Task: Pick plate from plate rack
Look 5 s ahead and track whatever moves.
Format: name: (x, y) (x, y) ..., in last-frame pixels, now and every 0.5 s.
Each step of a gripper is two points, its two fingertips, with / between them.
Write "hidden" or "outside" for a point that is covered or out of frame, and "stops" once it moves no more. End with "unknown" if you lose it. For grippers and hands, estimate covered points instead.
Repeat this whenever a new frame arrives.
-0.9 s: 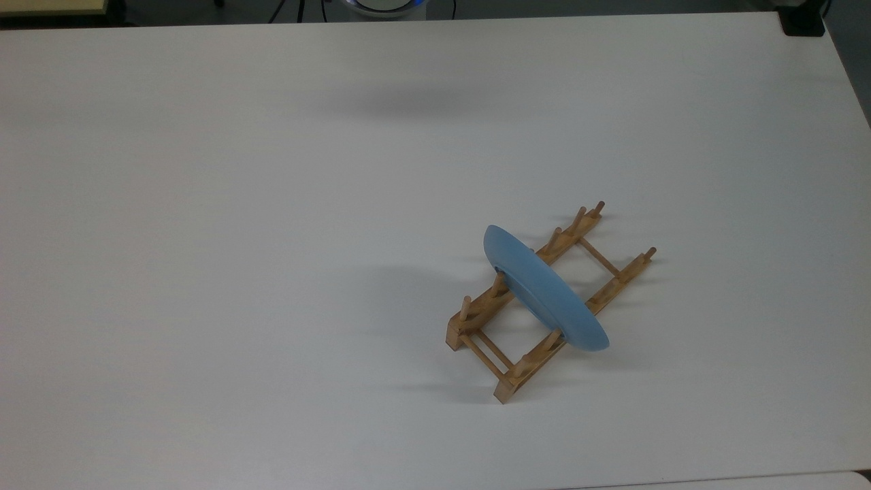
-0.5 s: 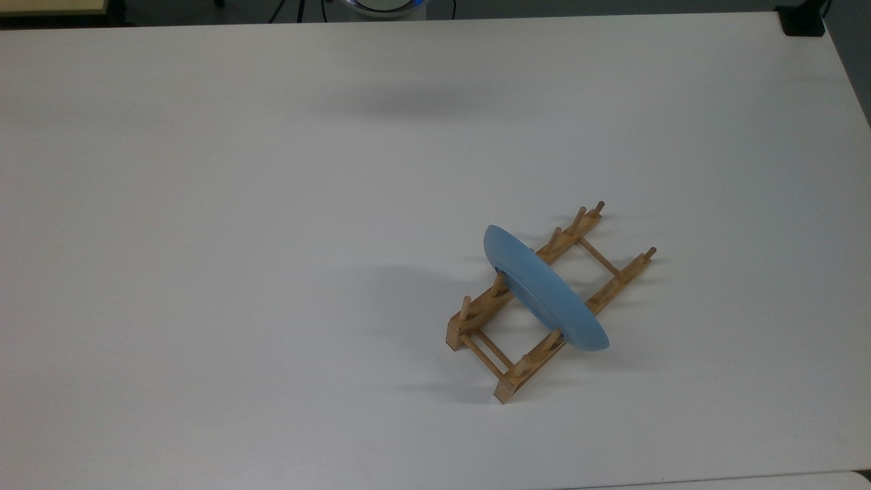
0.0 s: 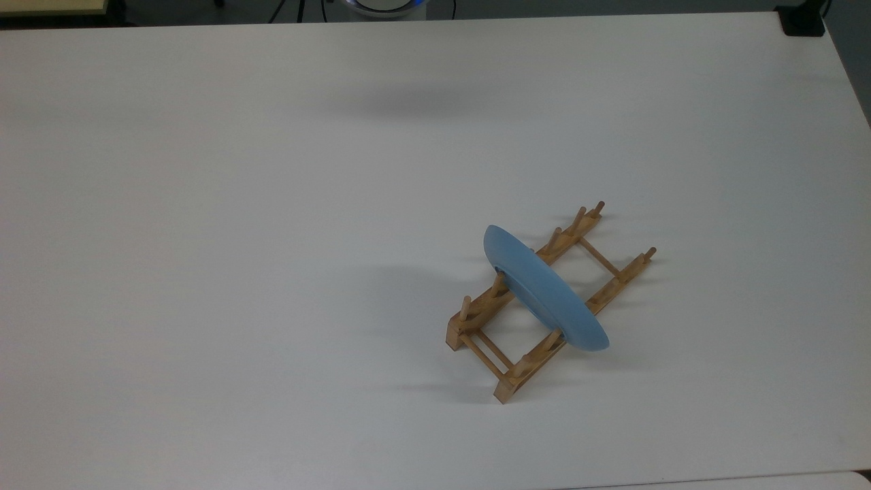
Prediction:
blue plate: (546, 289) (546, 289) (546, 289) (546, 289) (546, 289) (546, 289) (546, 289) (546, 289) (546, 289) (545, 290) (568, 300)
gripper: outside/(328, 0) outside/(329, 1) (257, 10)/(337, 8) (260, 51)/(348, 51) (356, 91)/(444, 94) (421, 161)/(504, 174) (462, 217)/(536, 232) (470, 227)/(542, 242) (475, 244)/(525, 256) (486, 247)/(520, 256) (516, 249)/(524, 250)

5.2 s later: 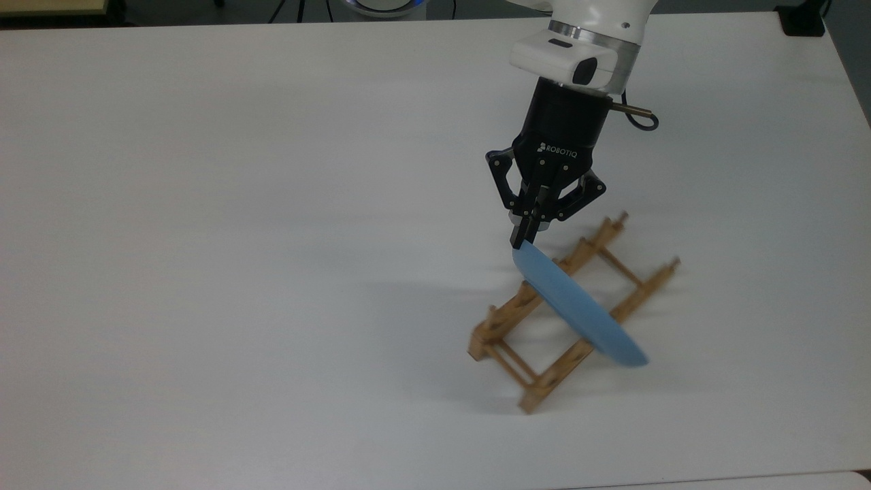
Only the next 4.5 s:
blue plate: (580, 305) (590, 282) (549, 246) (457, 180) (360, 106) (324, 111) (326, 140) (329, 150) stops
wooden plate rack: (573, 310) (576, 293) stops
gripper: (517, 249)/(523, 250) (518, 234)/(522, 235) (462, 207)/(467, 208) (374, 140)/(378, 140) (278, 88)/(282, 87) (249, 112)/(253, 111) (265, 157)/(268, 156) (268, 163)/(274, 161) (230, 162)/(286, 151) (229, 78)/(296, 88)

